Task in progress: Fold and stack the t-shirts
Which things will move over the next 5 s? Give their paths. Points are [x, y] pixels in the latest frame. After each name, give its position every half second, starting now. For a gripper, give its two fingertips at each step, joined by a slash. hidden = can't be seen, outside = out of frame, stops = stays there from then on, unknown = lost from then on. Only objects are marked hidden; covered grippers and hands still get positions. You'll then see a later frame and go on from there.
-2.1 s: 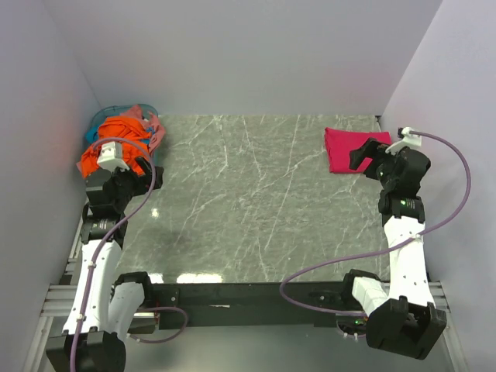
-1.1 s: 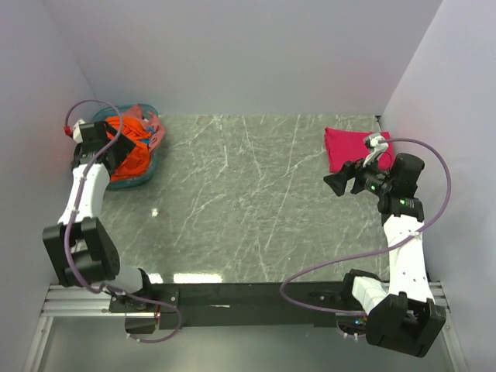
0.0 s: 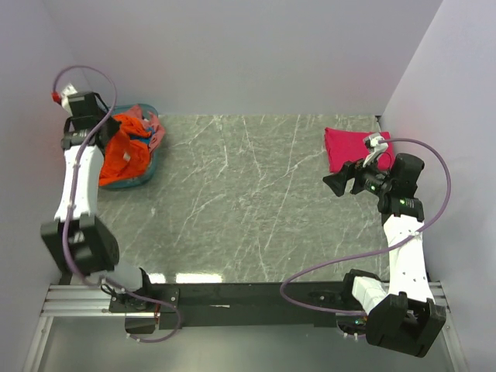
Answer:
orange t-shirt: [122, 151] [146, 130] [211, 148] [250, 160] [255, 190] [250, 208] stops
robot's left gripper: [115, 124]/[115, 124] [122, 54]/[122, 54] [204, 68]/[204, 68] [236, 66]/[236, 66] [250, 145]/[253, 145] [209, 168]/[233, 172] [183, 172]/[209, 181] [172, 179]/[199, 192] [171, 178]/[198, 191] [172, 177]/[198, 191] [192, 186]/[212, 205]
robot's right gripper: [324, 177]/[343, 169] [325, 177]/[343, 169] [326, 176]/[345, 169] [327, 176]/[346, 169] [327, 176]/[347, 169] [322, 182]/[339, 173] [293, 210]/[299, 186] [270, 209]/[269, 185] [260, 205]/[260, 185] [256, 198]/[256, 192] [257, 188]/[257, 188]

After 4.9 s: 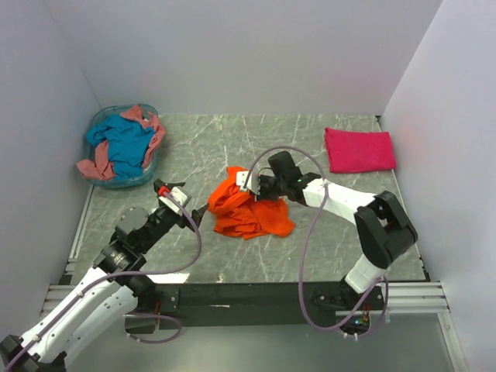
orange t-shirt: [248, 206] [255, 207] [260, 205] [271, 192] [306, 165] [273, 196] [248, 218] [252, 217] [252, 217] [250, 216] [241, 212]
robot's left gripper: [186, 184]/[209, 203] [227, 199]/[242, 221] [238, 196]/[247, 206] [254, 176]/[254, 176] [278, 172]/[278, 172] [210, 192]/[210, 192] [180, 223]/[195, 211] [205, 191]/[225, 190] [241, 167]/[259, 175] [239, 180]/[239, 180] [150, 170]/[175, 162]
robot's right gripper: [256, 193]/[256, 193] [274, 173]/[274, 173] [283, 170]/[283, 170] [306, 147]/[306, 147] [360, 76]/[360, 76] [218, 125]/[218, 125] [248, 148]/[257, 133] [281, 182]/[288, 170] [300, 199]/[308, 192] stops

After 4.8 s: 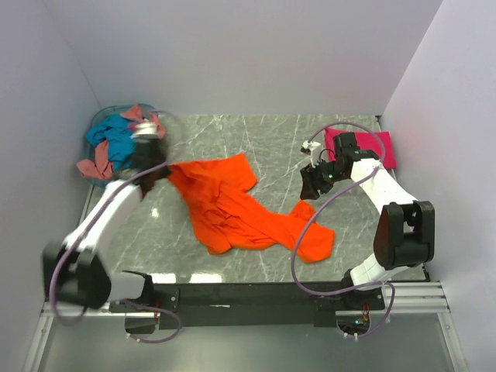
orange t-shirt: [243, 211] [240, 213] [237, 215] [236, 215] [241, 204] [243, 195] [240, 191] [240, 191] [240, 191] [236, 190] [233, 190]
robot's left gripper: [165, 170]/[169, 168] [145, 176]/[172, 173] [150, 184]/[177, 183] [152, 184]/[178, 183] [152, 184]/[178, 183] [151, 184]/[178, 183] [161, 186]/[186, 186] stops
robot's right gripper: [301, 197]/[309, 190] [306, 204]/[314, 196] [309, 232]/[314, 221] [312, 230]/[317, 222] [314, 207]/[314, 207] [299, 133]/[316, 123] [307, 194]/[309, 177] [304, 198]/[304, 185] [304, 196]/[304, 196] [280, 168]/[280, 168] [274, 161]/[280, 152]

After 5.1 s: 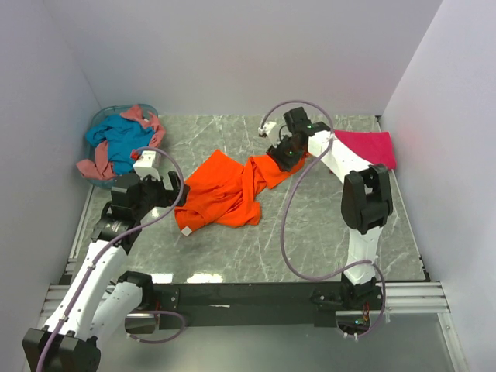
orange t-shirt: [233, 190] [233, 190] [233, 190] [238, 194] [250, 198] [253, 198] [253, 202] [254, 205] [254, 209] [254, 215] [254, 216]
robot's left gripper: [164, 184]/[189, 187] [164, 184]/[189, 186] [164, 183]/[189, 186] [166, 183]/[190, 186] [193, 193]/[211, 197] [231, 240]/[250, 244] [247, 226]/[263, 229] [247, 230]/[247, 230] [212, 246]/[213, 246] [195, 236]/[213, 230] [191, 173]/[210, 169]
robot's right gripper: [280, 171]/[285, 163] [268, 187]/[273, 179] [272, 186]/[272, 186] [312, 204]/[312, 204] [346, 203]/[357, 193] [322, 204]/[332, 196] [321, 202]/[331, 195] [322, 202]/[332, 195] [322, 202]/[332, 195] [326, 197]/[336, 190] [327, 201]/[335, 194]

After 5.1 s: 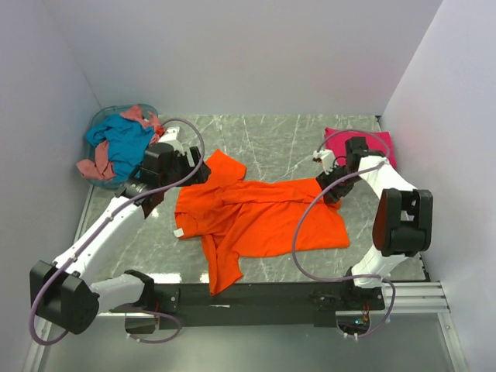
orange t-shirt: [254, 216] [254, 216] [259, 210] [259, 210] [259, 210] [259, 210] [259, 210] [256, 207] [247, 200] [243, 198] [243, 198]
robot's left gripper: [189, 172]/[210, 170] [175, 178]/[197, 180] [171, 184]/[194, 185] [187, 172]/[204, 170] [203, 159]/[217, 158] [207, 157]/[215, 157] [217, 159]/[217, 159] [207, 148]/[207, 148] [188, 127]/[188, 127] [182, 117]/[197, 113] [161, 201]/[176, 189]
robot's right gripper: [325, 202]/[333, 195] [324, 192]/[324, 192] [300, 143]/[313, 130] [298, 183]/[308, 170] [299, 190]/[308, 181] [301, 189]/[310, 180] [301, 189]/[310, 180] [302, 189]/[311, 180] [305, 189]/[314, 180] [300, 221]/[304, 206] [272, 228]/[275, 211]

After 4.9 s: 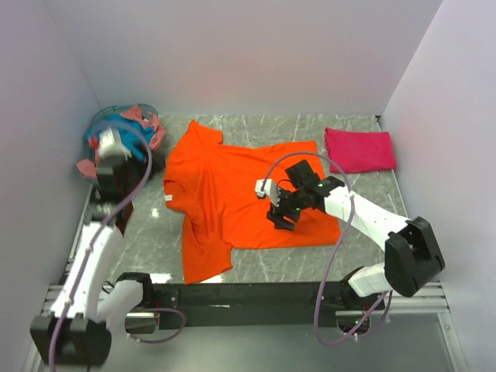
robot's left gripper: [148, 166]/[165, 155] [177, 235]/[191, 221] [179, 231]/[179, 231] [169, 258]/[176, 242] [179, 202]/[197, 190] [183, 132]/[200, 128] [181, 134]/[193, 132] [182, 132]/[188, 132] [184, 135]/[190, 135] [192, 135]/[192, 135] [188, 136]/[188, 136]
robot's right gripper: [275, 228]/[278, 211] [271, 223]/[276, 207] [273, 220]/[278, 203] [281, 209]/[288, 192] [298, 193]/[309, 182] [298, 146]/[309, 145] [296, 147]/[307, 148] [297, 147]/[308, 148] [297, 147]/[307, 148] [302, 146]/[313, 148] [305, 135]/[315, 137]

